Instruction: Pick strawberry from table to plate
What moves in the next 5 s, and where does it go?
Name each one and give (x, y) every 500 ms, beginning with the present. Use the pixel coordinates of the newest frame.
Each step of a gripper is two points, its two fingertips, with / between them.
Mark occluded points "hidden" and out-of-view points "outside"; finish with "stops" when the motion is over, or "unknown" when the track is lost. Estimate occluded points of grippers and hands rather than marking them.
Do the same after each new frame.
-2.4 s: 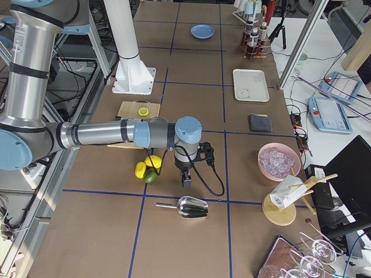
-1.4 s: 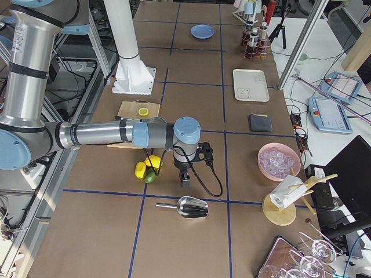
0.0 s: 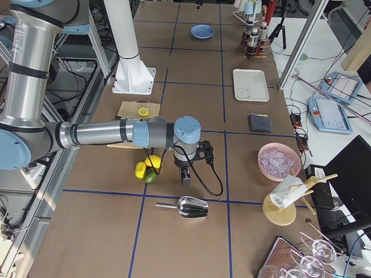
blue plate: (202, 31) (202, 31) (202, 31) (202, 31) (201, 32) (206, 37) (203, 54) (197, 75) (197, 83) stops
robot's left gripper: (200, 8)/(197, 11) (202, 18)/(199, 21) (201, 24)/(199, 27) (201, 26)/(199, 28) (201, 28)/(200, 28) (206, 30)/(206, 30) (203, 48)/(203, 48) (193, 69)/(193, 69) (194, 75)/(194, 75) stops
robot's right gripper: (181, 163)/(184, 182) (181, 162)/(184, 182) (181, 162)/(184, 181) (180, 162)/(184, 181) (180, 162)/(184, 181) (181, 162)/(184, 181) (181, 161)/(185, 180) (181, 161)/(185, 180) (182, 159)/(185, 178) (183, 153)/(186, 172) (186, 144)/(188, 162)

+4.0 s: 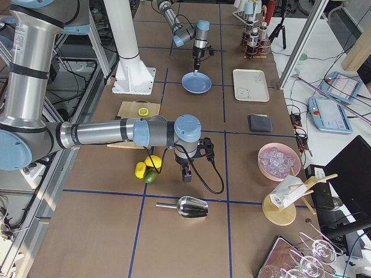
red strawberry: hidden hidden hidden hidden (190, 151) (190, 151) (190, 151) (192, 142) (193, 125) (192, 95) (190, 75)
robot's left gripper: (194, 75)/(194, 75) (196, 75)/(196, 75) (195, 73)/(196, 75) (194, 65)/(196, 68) (195, 62)/(197, 65) (196, 62)/(197, 64) (196, 62)/(198, 64) (196, 62)/(198, 64) (196, 62)/(197, 64) (196, 54)/(197, 56) (201, 41)/(202, 43)
robot's right gripper: (182, 159)/(185, 178) (183, 153)/(186, 172) (186, 144)/(188, 162) (185, 139)/(186, 154) (187, 140)/(187, 154) (189, 142)/(188, 156) (189, 145)/(188, 156) (189, 146)/(189, 153) (193, 119)/(193, 123) (190, 83)/(189, 87) (189, 74)/(188, 77)

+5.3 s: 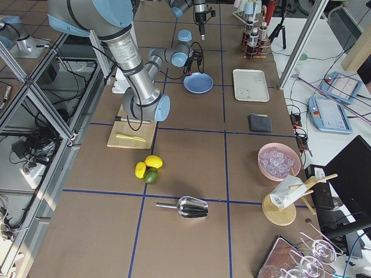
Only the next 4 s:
red strawberry: (190, 73) (193, 77) (197, 81) (199, 83) hidden hidden hidden hidden (199, 83)
robot's left gripper: (201, 39)/(202, 41) (201, 39)/(202, 41) (201, 39)/(202, 41) (201, 39)/(202, 41) (203, 35)/(203, 38) (209, 19)/(206, 23) (209, 2)/(204, 7) outside outside
robot's right gripper: (189, 73)/(188, 76) (199, 77)/(197, 80) (199, 82)/(197, 85) (199, 82)/(197, 87) (204, 71)/(200, 82) (210, 86)/(206, 99) (205, 129)/(205, 145) (196, 156)/(197, 175) (187, 163)/(188, 183)

